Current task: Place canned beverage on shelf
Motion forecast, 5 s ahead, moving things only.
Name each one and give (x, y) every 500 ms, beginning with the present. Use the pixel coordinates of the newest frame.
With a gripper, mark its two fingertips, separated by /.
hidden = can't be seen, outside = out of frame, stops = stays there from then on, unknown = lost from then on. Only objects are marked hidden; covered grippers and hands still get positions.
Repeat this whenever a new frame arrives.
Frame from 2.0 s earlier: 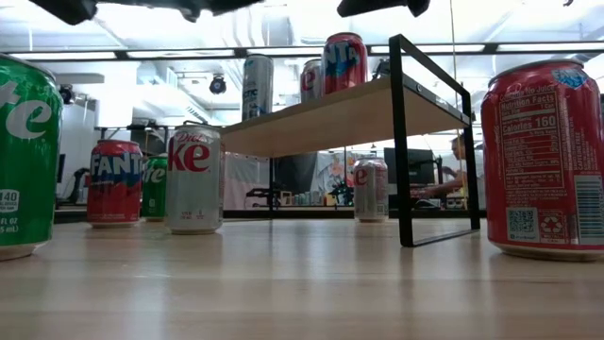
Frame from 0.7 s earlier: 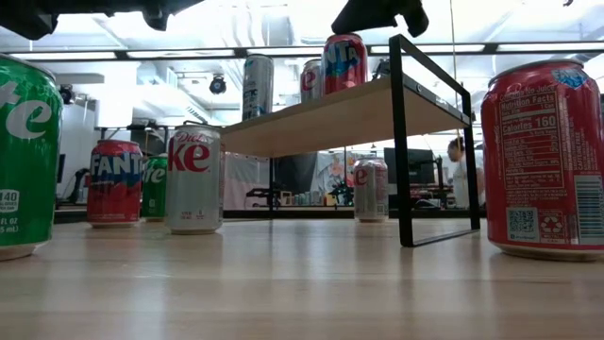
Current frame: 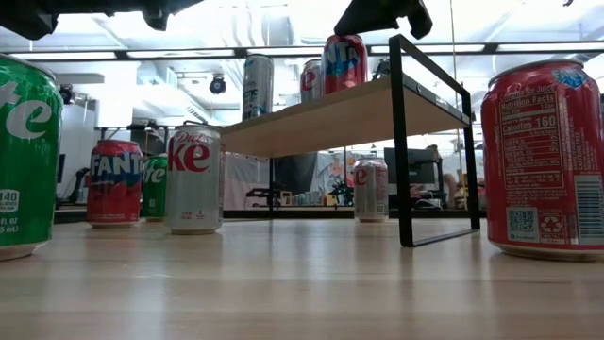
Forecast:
robot's right gripper: (335, 34)/(335, 34) (336, 35)/(336, 35) (335, 40)/(335, 40) (337, 44)/(337, 44) (337, 44)/(337, 44) (340, 46)/(340, 46) outside outside outside outside outside

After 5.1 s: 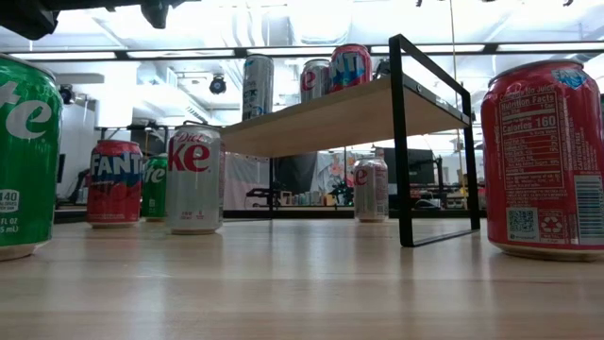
robot's right gripper: outside outside outside (575, 19)/(575, 19) (598, 16)/(582, 29) (561, 25)/(530, 40) outside/(572, 56) outside/(576, 77) outside/(585, 98) outside/(579, 140) outside/(584, 149)

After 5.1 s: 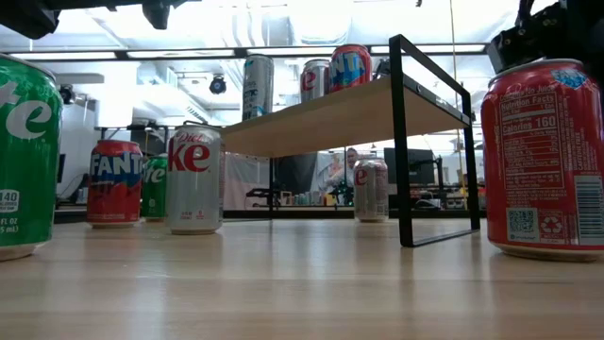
green Sprite can: hidden (564, 52) hidden hidden (326, 0) (322, 3) (349, 17) (356, 25) (364, 34) (367, 38) (370, 42)
robot's right gripper: outside/(581, 146) (567, 9)/(548, 39) outside outside outside outside outside/(361, 11) (372, 5)/(364, 30) (372, 9)/(365, 34) (373, 13)/(369, 38) (376, 29)/(372, 49)

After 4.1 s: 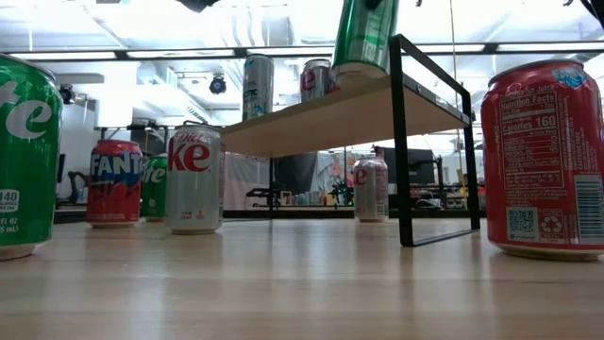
robot's right gripper: (372, 7)/(366, 33) (375, 15)/(370, 40) (376, 29)/(372, 50) (376, 29)/(372, 51) (375, 28)/(372, 51) (373, 27)/(371, 50) (373, 31)/(370, 52) outside/(369, 15) outside outside outside

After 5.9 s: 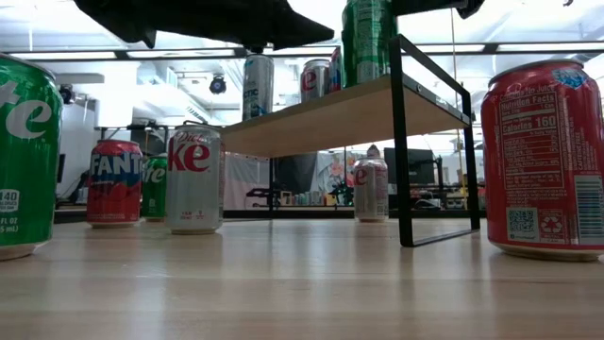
robot's left gripper: (328, 32)/(328, 32) (341, 37)/(341, 37) (346, 18)/(346, 18) (331, 15)/(331, 15) (332, 35)/(332, 35) (337, 32)/(337, 32) (338, 28)/(338, 28) (346, 28)/(346, 28) outside outside outside
robot's right gripper: (386, 7)/(387, 7) (385, 1)/(385, 1) (404, 17)/(404, 17) (403, 16)/(403, 16) (399, 19)/(399, 19) (401, 21)/(401, 22) outside outside outside outside outside

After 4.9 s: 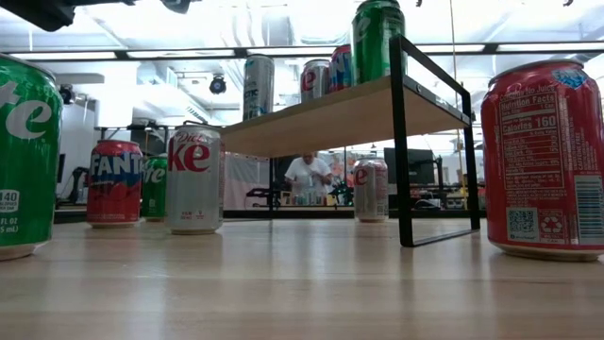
green Sprite can: (378, 47) (378, 47) (383, 51) (387, 55) (388, 56) (389, 56) (393, 59) stops
robot's right gripper: outside outside (374, 2)/(374, 3) (371, 2)/(371, 3) (362, 17)/(362, 18) (366, 18)/(366, 18) (379, 22)/(379, 23) (369, 5)/(370, 5) outside (373, 1)/(374, 1) (384, 12)/(384, 12)

